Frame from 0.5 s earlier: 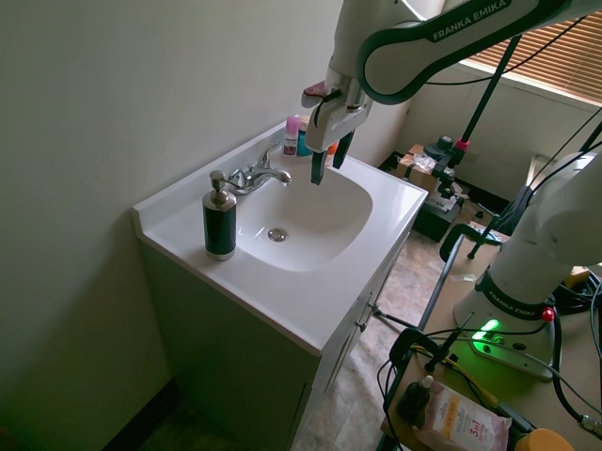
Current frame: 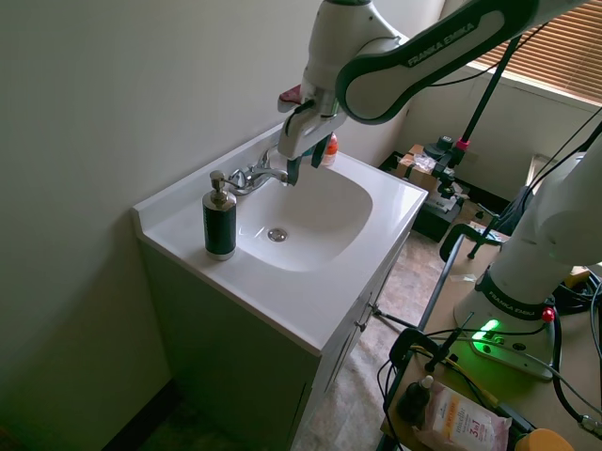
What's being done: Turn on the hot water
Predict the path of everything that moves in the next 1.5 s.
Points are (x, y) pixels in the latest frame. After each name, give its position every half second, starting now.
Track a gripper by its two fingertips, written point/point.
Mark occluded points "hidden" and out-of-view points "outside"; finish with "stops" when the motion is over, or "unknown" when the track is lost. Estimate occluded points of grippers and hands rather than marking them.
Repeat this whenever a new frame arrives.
robot gripper: (293, 185)/(315, 167) (250, 172)/(278, 157) (241, 173)/(271, 159) (249, 181)/(279, 167)

